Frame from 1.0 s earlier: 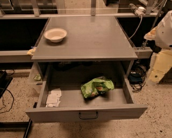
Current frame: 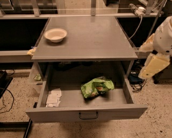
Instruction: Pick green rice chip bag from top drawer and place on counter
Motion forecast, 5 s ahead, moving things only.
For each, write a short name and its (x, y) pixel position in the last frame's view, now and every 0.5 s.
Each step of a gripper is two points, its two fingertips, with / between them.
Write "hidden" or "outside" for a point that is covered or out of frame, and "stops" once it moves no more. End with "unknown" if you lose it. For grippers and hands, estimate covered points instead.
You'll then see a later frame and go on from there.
robot gripper with tan fingers: (141, 77)/(140, 50) (126, 77)/(125, 67) (117, 76)/(117, 73) (112, 75)/(112, 72) (107, 78)/(107, 75) (101, 83)/(102, 77) (95, 87)/(97, 76) (92, 92)/(96, 73) (91, 95)/(94, 73) (91, 96)/(92, 74) (90, 94)/(88, 76)

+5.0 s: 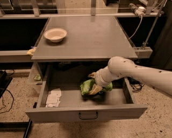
green rice chip bag: (96, 87) (99, 88) (103, 86) (110, 81) (112, 65) (111, 51) (111, 48) (105, 43) (98, 38) (98, 37) (97, 39)
robot gripper with tan fingers: (90, 94)/(88, 76) (92, 91)/(91, 80) (97, 85)/(97, 78) (102, 79)/(103, 72) (103, 63)/(104, 55) (102, 48)/(104, 40) (102, 46)/(104, 37) (98, 40)/(100, 33) (91, 36)/(93, 29) (91, 35)/(93, 28) (92, 40)/(95, 24)

